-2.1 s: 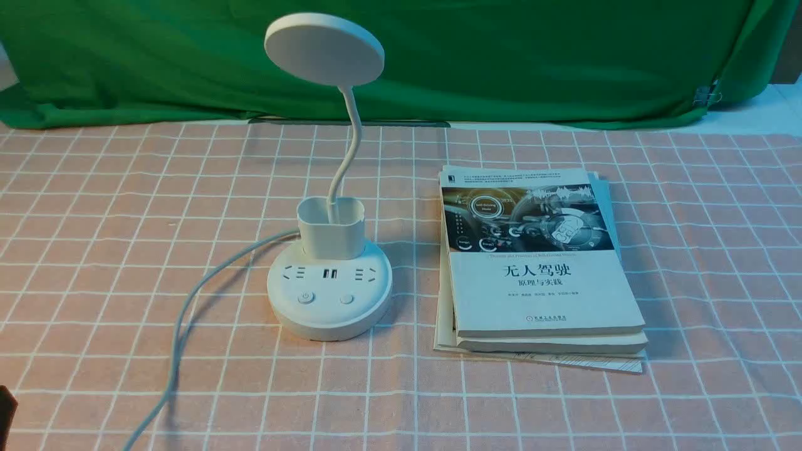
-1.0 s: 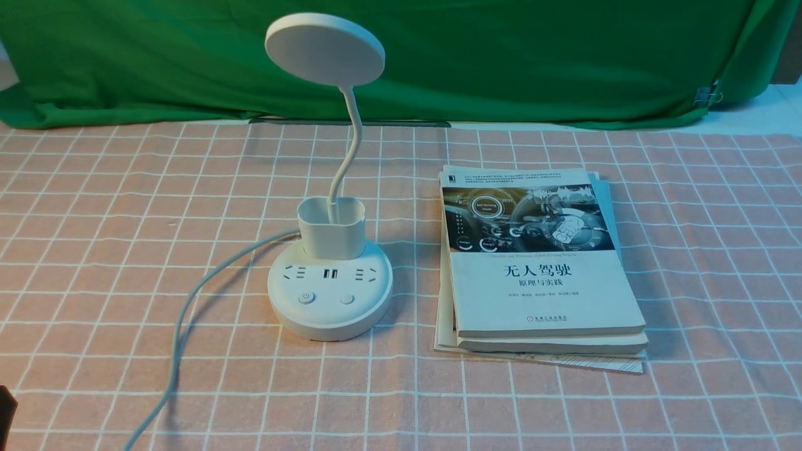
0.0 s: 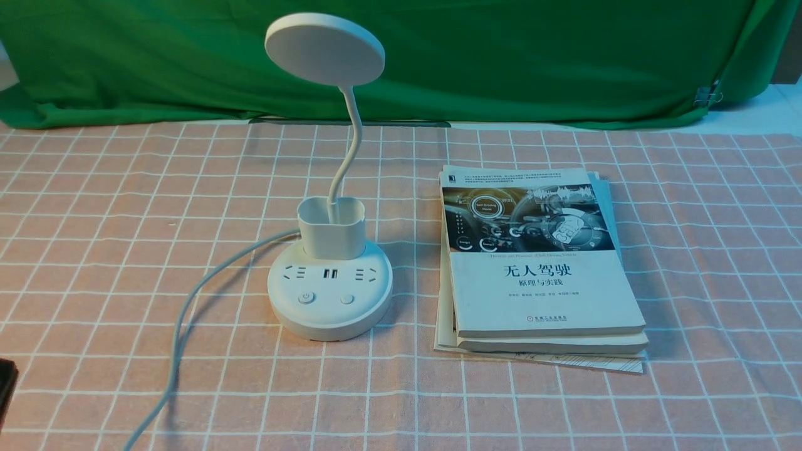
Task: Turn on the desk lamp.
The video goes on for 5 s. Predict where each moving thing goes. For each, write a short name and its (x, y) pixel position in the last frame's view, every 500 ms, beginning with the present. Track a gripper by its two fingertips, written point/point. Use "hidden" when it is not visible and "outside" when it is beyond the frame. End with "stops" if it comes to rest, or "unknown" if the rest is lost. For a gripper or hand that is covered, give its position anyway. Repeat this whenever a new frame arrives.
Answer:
robot's left gripper: outside outside outside (200, 283)/(202, 284) (341, 310)/(343, 311) (358, 295)/(360, 296) (353, 286)/(354, 287) (356, 289)/(358, 290) (353, 287)/(355, 288) (343, 290)/(345, 291) (345, 299)/(347, 299)

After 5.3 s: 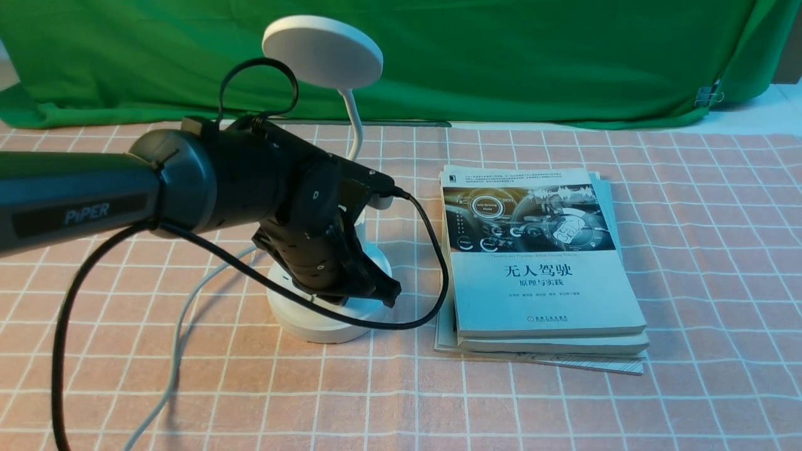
robot's left gripper: (345, 297)/(347, 298) (287, 283)/(289, 284) (122, 241)/(125, 242) (13, 246)/(17, 247) outside (6, 407)/(10, 407) stops

